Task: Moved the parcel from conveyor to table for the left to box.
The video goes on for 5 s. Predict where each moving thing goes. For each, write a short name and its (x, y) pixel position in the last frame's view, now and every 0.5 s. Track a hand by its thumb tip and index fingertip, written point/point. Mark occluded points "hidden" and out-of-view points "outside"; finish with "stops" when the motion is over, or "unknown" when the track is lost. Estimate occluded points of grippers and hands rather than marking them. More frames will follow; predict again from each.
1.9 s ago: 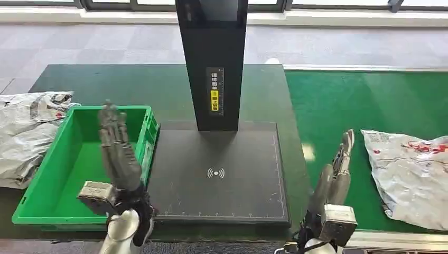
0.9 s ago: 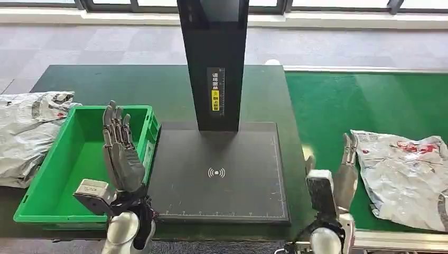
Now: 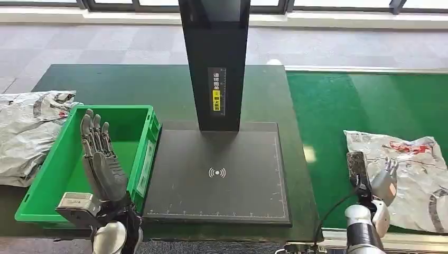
white plastic parcel with red and black print: (402, 181) (396, 184) (393, 184) (388, 182) (380, 179) (361, 160) (299, 163) (263, 171) stops
left robot hand: (99, 154)/(90, 110) (97, 152)/(88, 112) (98, 152)/(89, 112) (103, 152)/(94, 112) (101, 154)/(93, 115) (104, 151)/(96, 111) (111, 142)/(106, 104) (122, 128)/(119, 94) (131, 124)/(129, 89) (184, 139)/(182, 102) (235, 169)/(234, 129)
right robot hand: (364, 168)/(389, 159) (371, 193)/(394, 191) (370, 194)/(391, 192) (366, 194)/(384, 192) (369, 183)/(388, 178) (349, 158)/(373, 157) (285, 142)/(306, 135) (234, 141)/(249, 129) (230, 141)/(245, 115) (251, 143)/(281, 97) (273, 145)/(318, 93)

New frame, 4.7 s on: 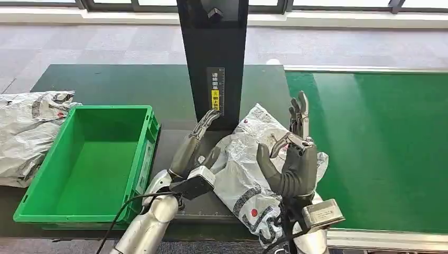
white plastic parcel with red and black print: (263, 171) (263, 171) (270, 172) (271, 176) (251, 161) (227, 140) (203, 135) (75, 132) (69, 139) (83, 139) (84, 138)
left robot hand: (218, 149)/(216, 111) (246, 182)/(247, 141) (262, 199)/(271, 170) (263, 203)/(266, 186) (243, 187)/(240, 168) (218, 166)/(210, 143) (196, 167)/(184, 141) (78, 142)/(42, 140) (83, 134)/(58, 131) (100, 134)/(81, 125) (97, 121)/(55, 107)
right robot hand: (262, 145)/(302, 92) (281, 144)/(328, 94) (279, 142)/(330, 88) (273, 140)/(321, 83) (278, 143)/(327, 86) (286, 145)/(337, 91) (286, 145)/(337, 90) (286, 146)/(337, 92) (280, 150)/(329, 95) (278, 153)/(325, 96) (276, 148)/(325, 90)

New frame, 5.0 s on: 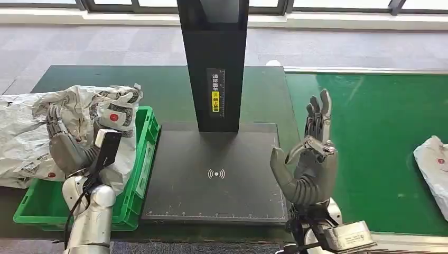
white plastic parcel with red and black print: (84, 138) (104, 152) stops
white plastic parcel with red logo and plain back: (447, 182) (447, 182) (447, 182) (445, 182) (440, 182) (435, 182) (431, 182) (426, 182) (421, 184) (414, 185) (376, 157)
left robot hand: (97, 121)/(55, 107) (76, 125)/(37, 104) (70, 126)/(33, 112) (63, 136)/(35, 114) (96, 152)/(110, 102) (106, 159)/(120, 108) (116, 166)/(130, 114) (119, 167)/(133, 116) (121, 167)/(135, 116) (130, 164)/(143, 117) (132, 166)/(146, 119)
right robot hand: (276, 148)/(325, 90) (274, 145)/(322, 86) (275, 145)/(325, 88) (284, 142)/(333, 93) (313, 137)/(355, 109) (353, 167)/(390, 148) (394, 197)/(424, 188) (411, 206)/(441, 201) (420, 207)/(446, 203) (417, 205)/(439, 200) (373, 178)/(389, 168)

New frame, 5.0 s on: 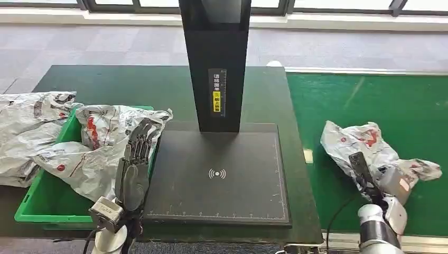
white plastic parcel with red logo and plain back: (376, 157) (339, 139) (281, 132) (223, 124) (219, 132) (210, 141) (215, 159) (219, 164) (223, 168) stops
left robot hand: (132, 166)/(146, 119) (129, 166)/(141, 118) (127, 159)/(140, 111) (125, 152)/(138, 105) (125, 150)/(138, 103) (124, 146)/(137, 100) (124, 143)/(138, 99) (126, 145)/(139, 100) (128, 146)/(140, 102) (155, 152)/(160, 106) (188, 158)/(184, 111)
right robot hand: (373, 178)/(389, 168) (350, 168)/(365, 160) (288, 162)/(306, 149) (225, 156)/(246, 139) (221, 162)/(241, 141) (212, 165)/(239, 137) (228, 168)/(243, 122) (249, 156)/(266, 122) (270, 144)/(289, 122) outside outside

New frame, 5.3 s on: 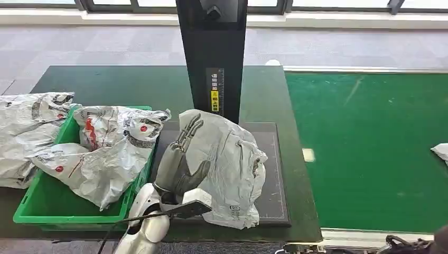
white plastic parcel with red logo and plain back: (223, 169) (232, 173) (232, 175) (230, 175) (228, 176) (205, 157) (183, 138) (153, 132) (118, 135) (84, 138) (80, 142)
narrow plain white plastic parcel: (447, 184) (447, 184) (447, 184) (447, 185) (447, 185) (447, 184) (447, 183) (447, 183) (444, 183) (442, 183) (438, 182)
left robot hand: (208, 162)/(198, 114) (247, 181)/(251, 144) (251, 189)/(257, 162) (246, 194)/(251, 178) (243, 198)/(247, 182) (220, 177)/(216, 161) (197, 156)/(185, 140) (174, 143)/(159, 128) (151, 137)/(136, 123) (128, 130)/(114, 117) (124, 131)/(111, 118)
right robot hand: outside (447, 196)/(447, 218) (447, 188)/(447, 211) (447, 177)/(447, 203) (447, 175)/(447, 200) (447, 176)/(447, 200) (447, 177)/(447, 200) (447, 176)/(447, 199) (446, 175)/(447, 196) (445, 173)/(447, 194) (435, 164)/(447, 187)

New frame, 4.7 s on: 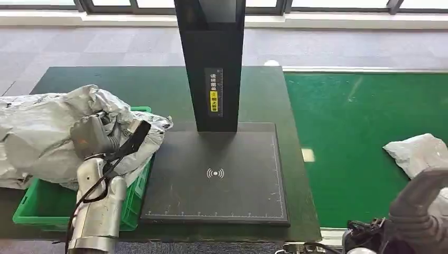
white plastic parcel with red logo and plain back: (70, 139) (86, 144) (91, 144) stops
narrow plain white plastic parcel: (441, 182) (436, 182) (431, 182) (426, 182) (421, 182) (416, 182) (411, 183) (407, 183) (402, 186) (396, 185) (388, 184)
left robot hand: (119, 128)/(105, 115) (127, 134)/(115, 121) (117, 128)/(91, 111) (91, 124)/(56, 106) (83, 131)/(62, 105) (90, 140)/(91, 101) (96, 149)/(115, 99) (97, 154)/(116, 104) (97, 159)/(116, 108) (98, 163)/(117, 111) (100, 165)/(119, 115)
right robot hand: (445, 173)/(447, 193) (428, 159)/(447, 183) (394, 146)/(447, 161) (360, 139)/(438, 131) (355, 144)/(425, 126) (364, 156)/(414, 139) (372, 167)/(405, 152) (374, 177)/(406, 167) (394, 201)/(424, 198) (401, 207)/(427, 206) (399, 202)/(421, 201)

